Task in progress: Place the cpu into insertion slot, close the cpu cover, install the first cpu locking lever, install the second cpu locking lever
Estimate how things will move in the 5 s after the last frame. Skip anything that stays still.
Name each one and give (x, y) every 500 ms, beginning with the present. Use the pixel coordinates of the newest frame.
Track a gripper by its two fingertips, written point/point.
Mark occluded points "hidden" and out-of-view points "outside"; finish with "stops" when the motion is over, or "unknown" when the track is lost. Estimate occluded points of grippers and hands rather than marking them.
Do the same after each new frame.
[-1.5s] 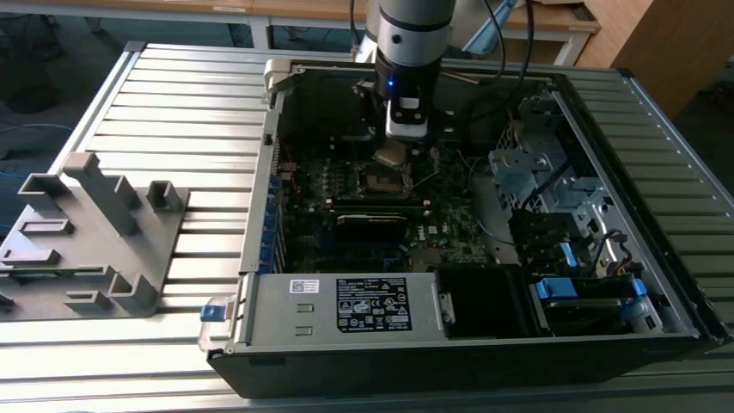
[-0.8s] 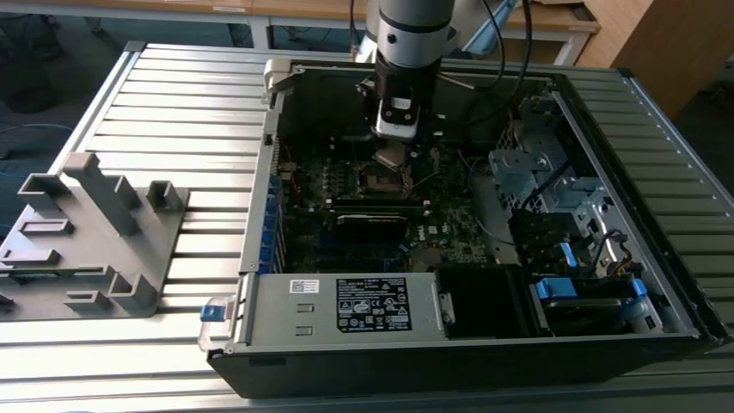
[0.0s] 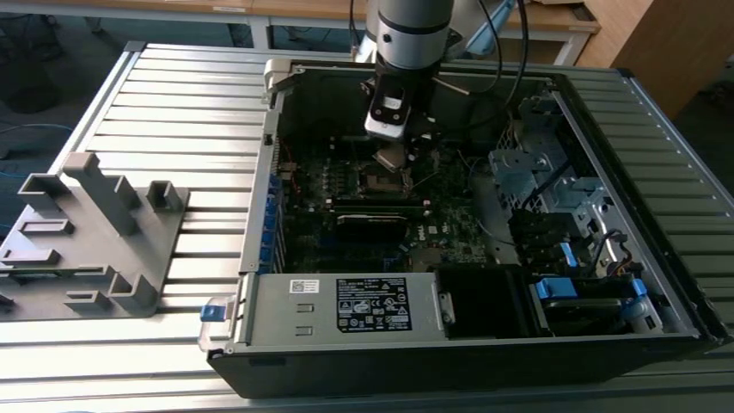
gripper: (406, 167)/(386, 150) (406, 169)/(387, 150) (405, 170)/(389, 151) (405, 172)/(391, 152) (404, 173)/(392, 152) (403, 175)/(394, 153) (402, 176)/(395, 154) (401, 177)/(397, 155) stops

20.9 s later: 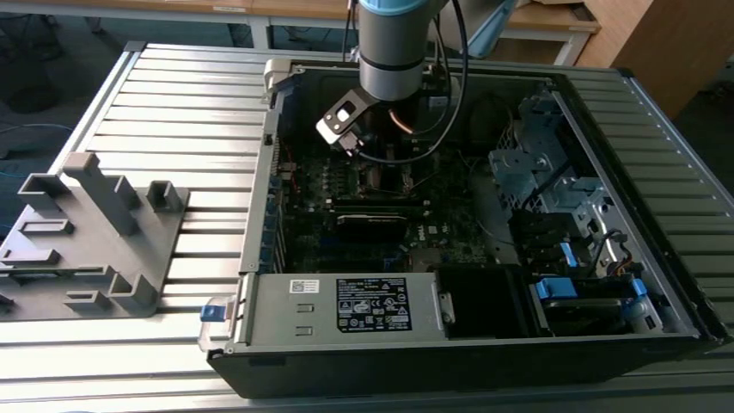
gripper: (386, 192)/(384, 168) (387, 189)/(385, 165) (387, 189)/(385, 164) (387, 189)/(385, 166) (386, 183)/(385, 172) stops

